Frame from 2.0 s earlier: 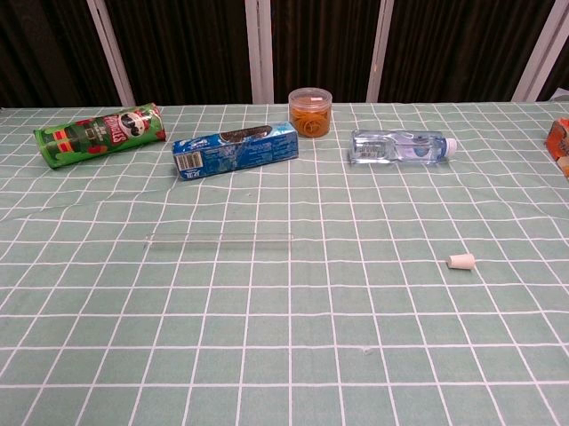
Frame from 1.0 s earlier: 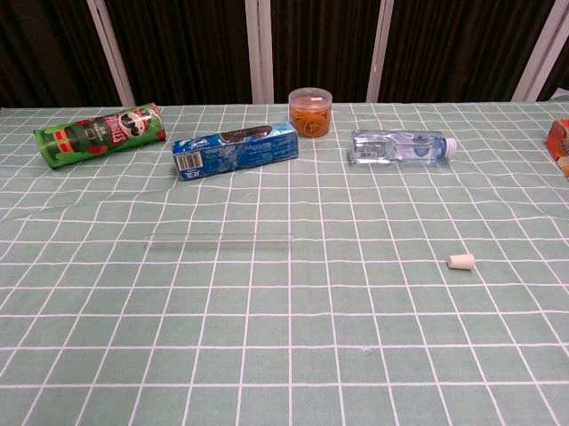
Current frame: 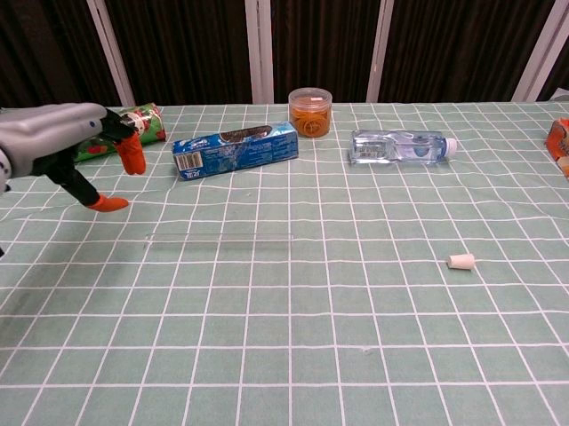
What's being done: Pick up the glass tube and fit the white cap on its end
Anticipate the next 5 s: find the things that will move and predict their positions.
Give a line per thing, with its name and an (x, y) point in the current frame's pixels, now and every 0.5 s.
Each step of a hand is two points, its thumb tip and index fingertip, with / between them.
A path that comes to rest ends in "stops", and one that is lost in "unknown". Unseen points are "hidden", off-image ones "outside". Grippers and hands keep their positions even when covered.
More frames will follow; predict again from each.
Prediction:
clear glass test tube: (220, 241) (220, 241) (220, 241) (220, 241) (224, 231) (234, 207) (237, 170) (207, 115) (179, 85) (169, 80) (163, 76)
left robot hand: (127, 203)/(140, 173) (168, 231)/(176, 206) (195, 244)/(201, 223) (210, 246)/(213, 230) (218, 237)/(219, 224) (227, 215)/(228, 202) (227, 179)/(229, 164) (195, 125)/(198, 110) (166, 96)/(171, 82) (155, 92)/(161, 78) (150, 87)/(156, 74)
right robot hand: outside outside outside outside outside outside outside outside (560, 243)/(538, 209) (517, 260)/(500, 229) (483, 268)/(472, 242)

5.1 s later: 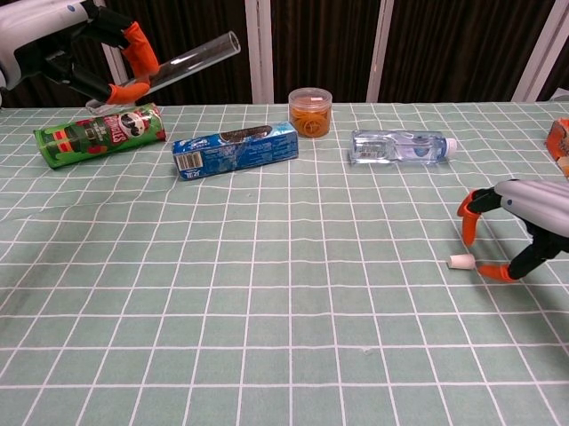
clear glass test tube: (162, 75) (160, 75) (158, 75) (159, 76) (179, 84) (235, 109) (272, 108) (281, 114) (290, 117) (301, 119) (304, 115)
white cap: (461, 262) (461, 262) (461, 262) (464, 255) (473, 220) (488, 111) (471, 38) (445, 40) (403, 52) (387, 58) (389, 65)
left robot hand: (148, 86)/(155, 73) (148, 86)/(153, 73) (144, 87)/(150, 73) (146, 87)/(152, 73) (165, 95)/(171, 81) (224, 120)/(227, 107) (262, 119)/(263, 107) (272, 126)/(272, 114) (282, 128)/(282, 116) (293, 129)/(293, 117) (296, 126)/(295, 114)
right robot hand: (478, 269)/(468, 244) (471, 268)/(467, 248) (464, 269)/(461, 250) (467, 264)/(467, 246) (475, 230)/(478, 212) (489, 122)/(493, 102) (473, 51)/(475, 27) (449, 51)/(448, 29) (408, 63)/(405, 43) (393, 69)/(389, 50) (395, 75)/(391, 55)

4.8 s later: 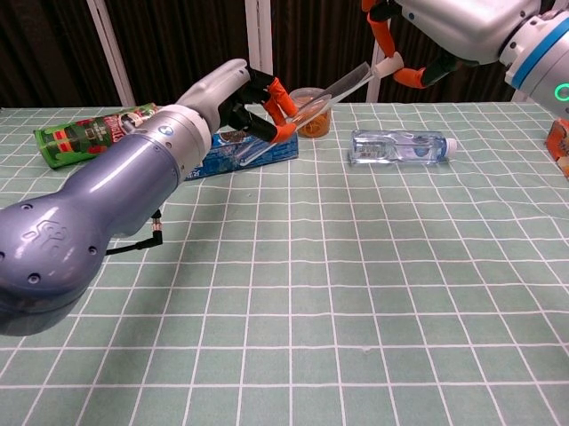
clear glass test tube: (304, 115) (305, 115) (303, 115) (306, 116) (309, 116) (312, 117) (315, 117) (318, 116) (318, 115) (314, 115) (303, 122)
white cap: (389, 65) (389, 64) (387, 64) (387, 65) (388, 66) (389, 66) (388, 65) (391, 65) (393, 66) (389, 67) (379, 78)
left robot hand: (295, 126)/(294, 114) (297, 126)/(296, 114) (296, 125)/(295, 114) (299, 126)/(298, 115) (302, 126)/(301, 115) (305, 126)/(304, 115) (310, 126)/(308, 115) (314, 125)/(311, 114) (315, 123)/(312, 113) (310, 123)/(307, 112) (299, 131)/(297, 119)
right robot hand: (395, 75)/(390, 56) (395, 74)/(391, 55) (392, 74)/(389, 54) (392, 75)/(389, 56) (393, 75)/(390, 57) (393, 75)/(390, 57) (392, 75)/(389, 56) (396, 75)/(392, 56) (397, 77)/(385, 50) (406, 83)/(379, 39) (421, 84)/(379, 14)

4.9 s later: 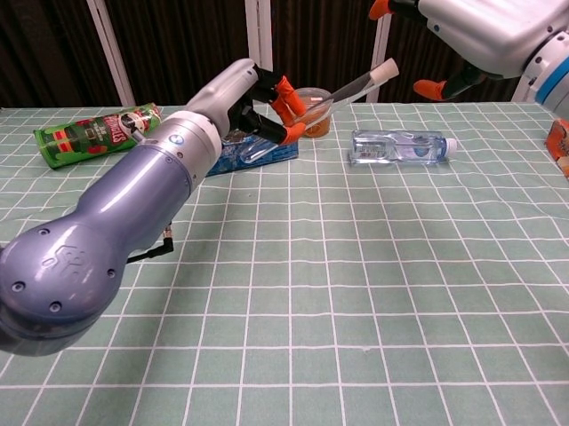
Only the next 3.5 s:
clear glass test tube: (309, 117) (283, 142) (252, 195) (241, 218) (240, 229) (239, 235) stops
white cap: (385, 72) (357, 105) (329, 180) (320, 210) (315, 231) (312, 244) stops
left robot hand: (304, 126)/(302, 114) (277, 151)/(276, 138) (246, 205)/(248, 192) (240, 225)/(242, 213) (236, 232)/(241, 215) (207, 215)/(217, 179) (169, 184)/(182, 124) outside
right robot hand: (414, 86)/(372, 18) (449, 76)/(411, 0) (464, 47)/(436, 0) (471, 41)/(445, 0) (475, 51)/(450, 0) (477, 57)/(453, 0) outside outside

